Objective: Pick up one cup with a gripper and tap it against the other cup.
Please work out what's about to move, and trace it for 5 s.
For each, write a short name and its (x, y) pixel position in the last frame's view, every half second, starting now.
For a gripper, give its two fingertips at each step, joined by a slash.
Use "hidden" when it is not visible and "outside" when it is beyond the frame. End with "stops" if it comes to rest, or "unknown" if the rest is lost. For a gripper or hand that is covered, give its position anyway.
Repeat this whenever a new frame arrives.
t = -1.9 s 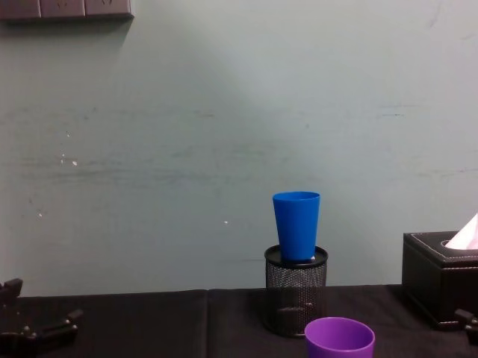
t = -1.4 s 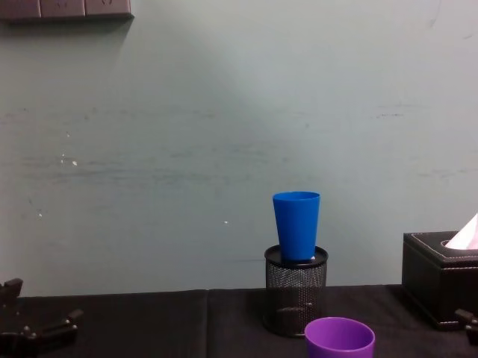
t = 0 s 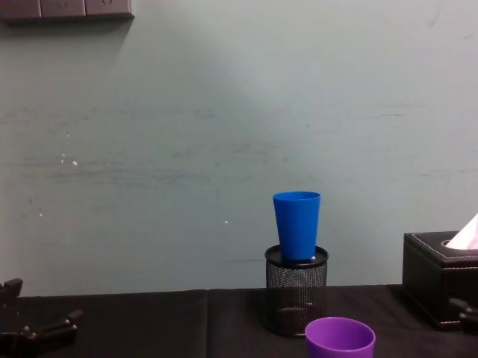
purple plastic cup: (339, 356) (339, 356) (339, 356) (339, 356) (339, 356) (339, 356) (339, 356) (339, 356) (338, 343) (337, 312) (335, 280)
robot's right gripper: (453, 303)/outside (437, 303)/outside outside/(416, 335) outside/(388, 341) outside/(367, 330) (308, 355)/(353, 323) (302, 357)/(348, 326) outside/(349, 331) outside/(343, 334) (313, 349)/(346, 327) (309, 276)/(342, 260)

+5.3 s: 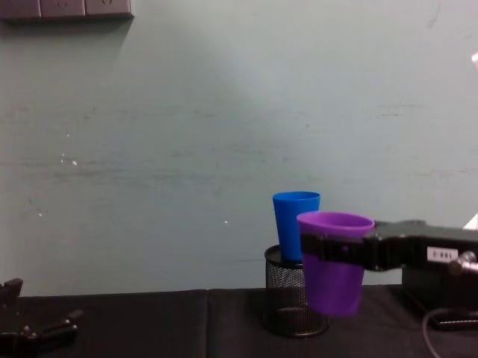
purple plastic cup: (334, 261) (333, 251) (331, 241) (330, 233) (330, 233) (330, 233) (330, 233) (330, 233) (330, 233) (325, 241) (319, 255)
robot's right gripper: (303, 240)/(336, 228) (299, 213)/(331, 202) (299, 214)/(331, 202) (299, 214)/(331, 202) (299, 214)/(331, 202) (299, 214)/(331, 202) (299, 214)/(331, 202) (299, 214)/(331, 202) (299, 214)/(331, 202) (299, 214)/(331, 202) (289, 246)/(321, 235)

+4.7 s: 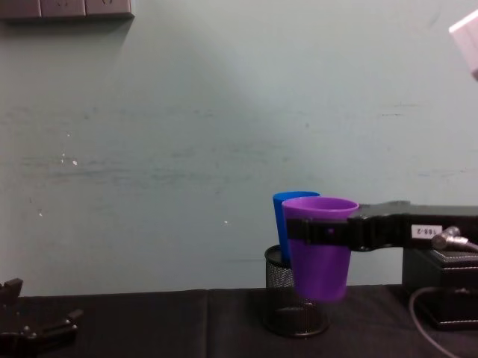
purple plastic cup: (320, 247) (318, 260) (314, 249) (315, 236) (313, 228) (311, 222) (310, 218) stops
robot's right gripper: (289, 228)/(321, 216) (290, 239)/(321, 228) (287, 233)/(318, 222) (291, 220)/(321, 211) (289, 212)/(318, 205) (287, 202)/(316, 196) stops

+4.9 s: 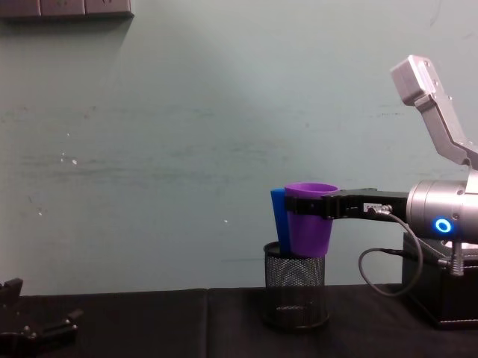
purple plastic cup: (310, 219) (310, 219) (310, 219) (310, 219) (310, 219) (306, 215) (302, 196) (311, 204) (314, 274) (317, 318) (321, 343)
robot's right gripper: (288, 202)/(316, 196) (288, 202)/(316, 196) (288, 202)/(316, 196) (287, 202)/(316, 196) (288, 202)/(316, 196) (280, 203)/(309, 197) (280, 178)/(308, 173) (285, 185)/(313, 178) (285, 260)/(313, 244) (286, 311)/(314, 291) (294, 337)/(322, 316)

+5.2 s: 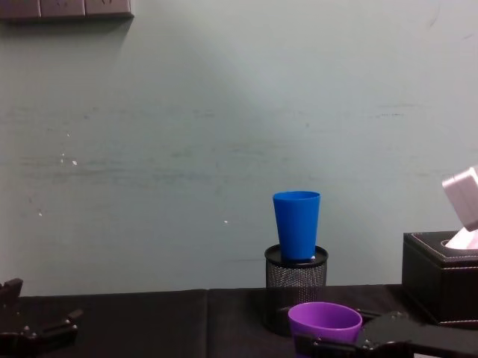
purple plastic cup: (323, 348) (327, 351) (327, 353) stops
robot's right gripper: (297, 341)/(325, 319) (302, 344)/(330, 323) (302, 347)/(330, 326) (302, 347)/(330, 326) (297, 352)/(336, 323) (299, 338)/(339, 308) (325, 254)/(373, 235) (379, 281)/(438, 269) (380, 291)/(440, 281) stops

